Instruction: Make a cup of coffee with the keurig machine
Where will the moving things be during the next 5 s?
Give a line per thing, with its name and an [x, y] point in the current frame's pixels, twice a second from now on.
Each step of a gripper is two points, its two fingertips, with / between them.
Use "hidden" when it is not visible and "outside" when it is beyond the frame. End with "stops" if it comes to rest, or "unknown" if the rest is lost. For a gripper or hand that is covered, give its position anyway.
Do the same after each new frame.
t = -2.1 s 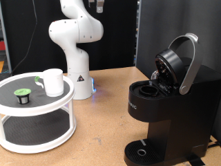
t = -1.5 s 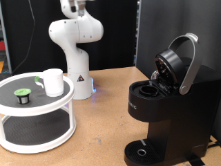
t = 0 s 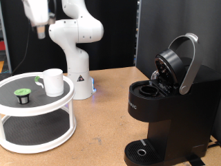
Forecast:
robot gripper: [41, 38]/[37, 32] [27, 61]/[27, 53] [24, 70]/[25, 62] [26, 82]/[25, 73] [28, 92]/[24, 82] [29, 96]/[23, 86] [26, 93]/[22, 84] [23, 86]/[21, 80] [20, 78]/[20, 73] [19, 73]/[17, 66] [22, 80]/[18, 72]

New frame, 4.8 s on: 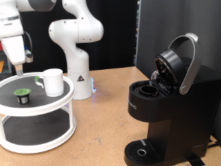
green-topped coffee pod: [23, 96] [23, 96] [23, 96] [23, 96] [23, 92] [24, 84] [29, 77] [47, 69] [67, 68] [85, 66] [102, 61]
robot gripper: [20, 75]/[17, 67] [24, 87]/[19, 79] [25, 92]/[20, 83] [26, 97]/[20, 88] [26, 94]/[22, 87] [26, 87]/[23, 81] [30, 79]/[28, 74] [48, 70]/[47, 66] [66, 68]/[69, 64] [83, 65]/[88, 62] [100, 61]/[103, 58]

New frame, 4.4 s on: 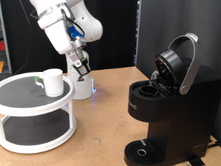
green-topped coffee pod: [82, 67] [98, 62] [115, 58] [131, 53] [132, 56] [138, 66] [143, 73] [144, 80] [146, 83] [148, 83] [149, 86]
robot gripper: [79, 66]/[85, 63] [97, 61]/[100, 59] [115, 57]/[115, 54] [132, 52]/[130, 49] [133, 56]/[130, 52] [141, 66]/[137, 62] [145, 74]/[141, 70] [147, 81]/[142, 77] [148, 84]/[143, 79] [150, 84]/[146, 80] [152, 85]/[146, 80]

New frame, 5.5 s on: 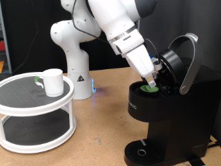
robot gripper: [154, 86]/[146, 81] [153, 87]/[145, 81] [137, 77]/[131, 72] [136, 69]/[130, 64] [134, 53]/[127, 48] [138, 42]/[129, 37] [155, 34]/[142, 29] [177, 28]/[160, 22] [191, 29]/[176, 24] [195, 31]/[185, 28] [199, 33]/[194, 32]

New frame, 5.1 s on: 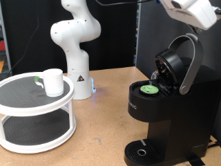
black Keurig lid with silver handle: [177, 65] [171, 66] [164, 71] [158, 80] [157, 84] stops
robot gripper: [200, 34]/[196, 33] [185, 35]/[181, 34] [162, 43]/[159, 42] [140, 68]/[137, 67] [133, 86]/[130, 84] [132, 82]/[130, 80] [132, 70]/[130, 68] [131, 59]/[129, 58] [125, 56]/[123, 55] [110, 54]/[108, 53] [103, 54]/[101, 53]

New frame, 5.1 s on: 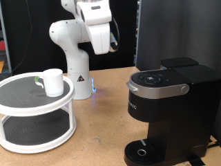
robot gripper: [102, 54]/[100, 53] [100, 62]/[100, 60] [92, 54]/[93, 52] [82, 51]/[84, 49] [72, 45]/[74, 43] [57, 38]/[59, 36] [49, 39]/[52, 36] [39, 34]/[42, 31] [34, 33]/[37, 30] [35, 36]/[38, 33] [33, 48]/[37, 45]

